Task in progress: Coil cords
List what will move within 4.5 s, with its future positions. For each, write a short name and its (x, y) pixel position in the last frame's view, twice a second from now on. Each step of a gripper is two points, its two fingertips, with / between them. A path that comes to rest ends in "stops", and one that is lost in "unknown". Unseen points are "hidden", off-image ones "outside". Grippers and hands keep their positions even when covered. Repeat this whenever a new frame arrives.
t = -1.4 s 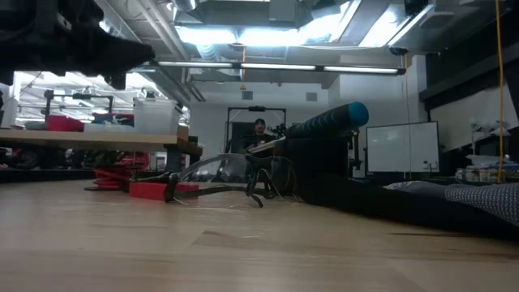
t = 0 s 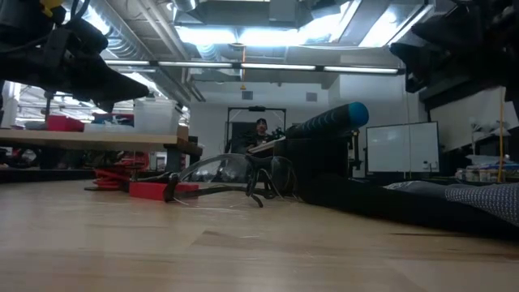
robot's left gripper: (149, 95)/(147, 93) (146, 105)/(144, 103) (143, 113)/(141, 112) stops
robot's right gripper: (409, 32)/(390, 50) (394, 85)/(383, 98) (399, 112)/(389, 123) (402, 120)/(392, 132) (404, 116)/(394, 129) (412, 76)/(399, 91) (416, 60)/(402, 76) stops

